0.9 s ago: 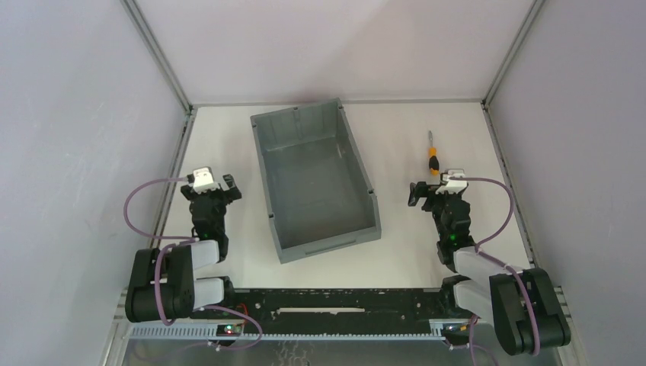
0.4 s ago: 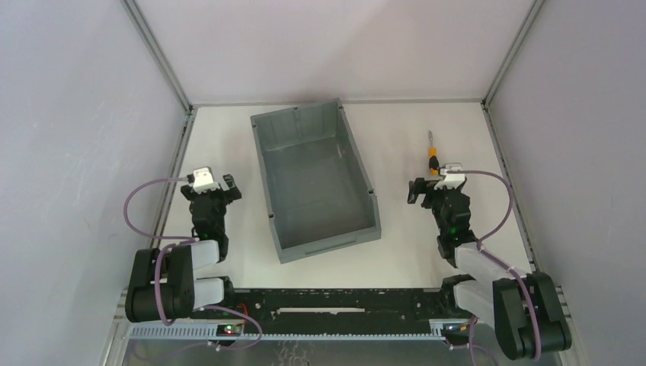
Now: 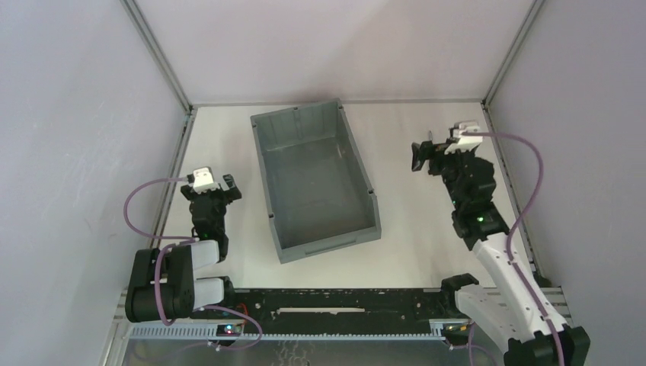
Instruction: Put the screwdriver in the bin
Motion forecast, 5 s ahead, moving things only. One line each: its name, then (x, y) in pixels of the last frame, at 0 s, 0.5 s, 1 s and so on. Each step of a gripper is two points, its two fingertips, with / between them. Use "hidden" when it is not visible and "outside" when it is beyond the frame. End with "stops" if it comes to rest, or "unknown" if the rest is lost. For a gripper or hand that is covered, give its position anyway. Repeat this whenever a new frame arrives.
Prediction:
orange and black screwdriver: (433, 154) (433, 154) (433, 154) (433, 154) (433, 154) (433, 154) (433, 154) (436, 143) (444, 110) (436, 94) (378, 109)
right gripper: (415, 170)/(434, 174) (434, 153)/(457, 157) (439, 145)/(463, 150) (429, 140)/(451, 143) (419, 148)/(441, 150) (422, 159)/(439, 160) (428, 166)/(439, 166) (432, 158)/(441, 159) (438, 132)/(449, 133) (431, 121)/(444, 121) (379, 138)/(391, 136)

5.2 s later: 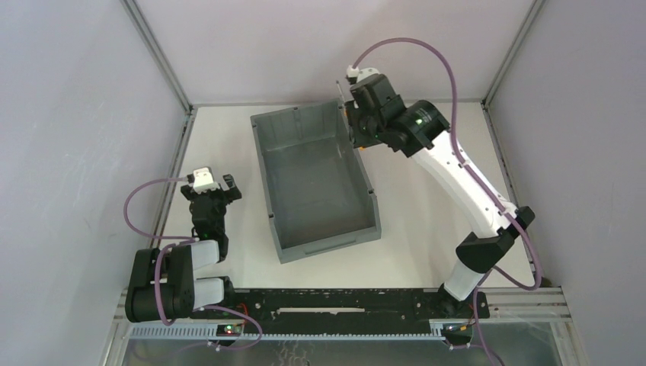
orange and black screwdriver: (350, 116) (329, 138) (331, 176) (324, 186) stops
right gripper: (354, 146)/(365, 143) (332, 165)/(343, 161) (332, 196)/(343, 193) (320, 203)/(337, 199) (310, 205)/(332, 201) (300, 196)/(324, 191) (294, 170)/(318, 165) (311, 146)/(334, 142) (369, 128)/(391, 128) (426, 121)/(447, 123) (441, 121)/(462, 124)

